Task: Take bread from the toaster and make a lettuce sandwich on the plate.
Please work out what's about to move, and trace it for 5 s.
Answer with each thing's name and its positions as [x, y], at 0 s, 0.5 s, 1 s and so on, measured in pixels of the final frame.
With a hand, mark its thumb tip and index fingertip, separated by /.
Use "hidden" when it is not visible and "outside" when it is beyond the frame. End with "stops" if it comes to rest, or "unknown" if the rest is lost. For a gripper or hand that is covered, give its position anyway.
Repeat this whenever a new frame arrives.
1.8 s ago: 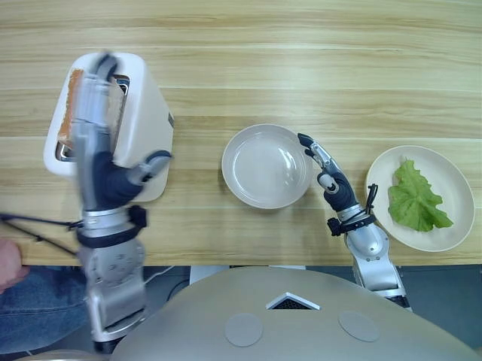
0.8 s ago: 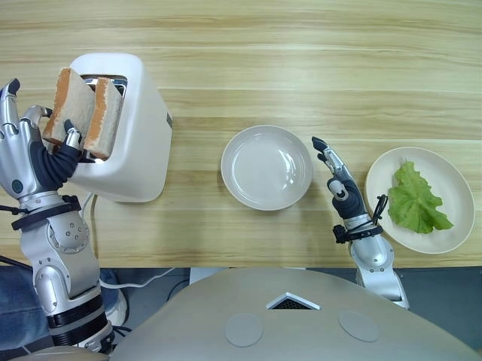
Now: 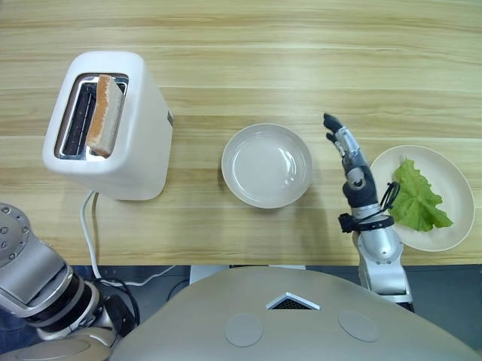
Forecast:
white bread slice: hidden hidden hidden [274, 162] [270, 163] [265, 163] [265, 163] [265, 163] [265, 163] [265, 163] [263, 167]
green lettuce leaf: [416, 199] [416, 199] [416, 199] [416, 199] [418, 207] [415, 206] [411, 198] [409, 190] [362, 159] [316, 138] [274, 154]
large cream plate: [419, 199] [419, 199] [419, 199] [419, 199] [419, 197] [418, 196] [416, 198] [413, 200] [411, 200] stops
left robot hand: outside outside outside [262, 147]/[258, 137] [255, 130]/[244, 125] [245, 118]/[227, 86] [240, 118]/[220, 67] [235, 120]/[216, 71] [209, 122]/[156, 47] [178, 127]/[98, 40] [138, 141]/[64, 88]
right robot hand: [352, 176]/[325, 114] [367, 185]/[355, 134] [383, 194]/[385, 153] [398, 203]/[415, 172] [418, 208]/[424, 186] [407, 207]/[417, 182] [400, 200]/[406, 175] [407, 188]/[396, 172] [364, 166]/[351, 145] [321, 151]/[305, 127] [279, 164]/[265, 139]

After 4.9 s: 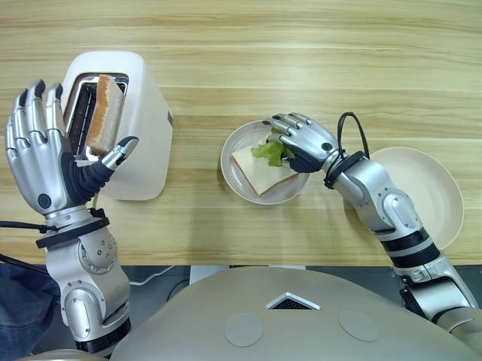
white bread slice: [265, 163] [256, 182] [256, 182] [256, 182] [256, 182] [256, 182] [258, 182] [263, 183] stops
white bread slice: [105, 116] [106, 114] [101, 112] [95, 109] [66, 85] [21, 47] [215, 68] [238, 99] [242, 106] [241, 111] [241, 113]
green lettuce leaf: [277, 150] [263, 174] [263, 173] [264, 173] [264, 173] [264, 173] [264, 175] [266, 173] [257, 172] stops
small gray plate: [266, 162] [258, 178] [258, 178] [258, 178] [258, 178] [258, 178] [258, 178] [262, 180] stops
left robot hand: [136, 139]/[59, 84] [147, 147]/[83, 103] [122, 141]/[75, 110] [97, 135]/[68, 117] outside outside [167, 58]/[160, 42] [204, 91]/[199, 79] [210, 98]/[206, 86] [212, 102]/[206, 91] [212, 103]/[207, 92]
right robot hand: [283, 159]/[268, 138] [260, 187]/[252, 144] [264, 184]/[261, 141] [269, 182]/[269, 138] [274, 182]/[276, 137] [279, 183]/[281, 138] [282, 186]/[277, 160] [285, 174]/[279, 158] [273, 174]/[266, 156] [273, 194]/[266, 163] [267, 199]/[266, 144]

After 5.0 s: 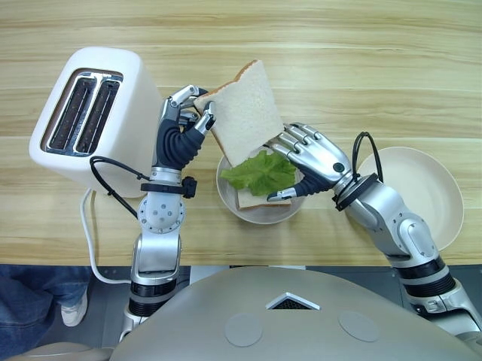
white bread slice: [263, 183] [263, 183] [263, 183] [263, 183] [264, 183] [267, 182] [272, 181] [268, 170] [263, 155] [259, 141] [256, 129]
white bread slice: [241, 113] [252, 130] [263, 148] [264, 162] [262, 168] [265, 168] [270, 166] [266, 154] [260, 140] [255, 126] [251, 112]
green lettuce leaf: [260, 173] [260, 174] [260, 174] [260, 175] [260, 174] [263, 172] [267, 170] [264, 159] [259, 144] [254, 131] [251, 118]
small gray plate: [262, 180] [262, 180] [262, 180] [262, 180] [263, 180] [266, 179] [270, 179] [267, 167] [263, 153] [258, 139] [255, 126]
left robot hand: [212, 103]/[207, 92] [226, 114]/[223, 103] [239, 125]/[239, 114] [244, 139]/[243, 128] [244, 146]/[244, 137] [237, 143]/[237, 125] [222, 133]/[223, 100] [230, 153]/[232, 126] [244, 180]/[246, 164] [251, 201]/[254, 190] [235, 199]/[239, 166]
right robot hand: [267, 199]/[266, 144] [278, 198]/[276, 135] [289, 197]/[285, 126] [280, 211]/[271, 142] [271, 222]/[258, 165] [276, 214]/[262, 161] [286, 197]/[271, 140] [289, 195]/[277, 152] [290, 196]/[281, 172] [294, 197]/[284, 185] [308, 195]/[281, 170]

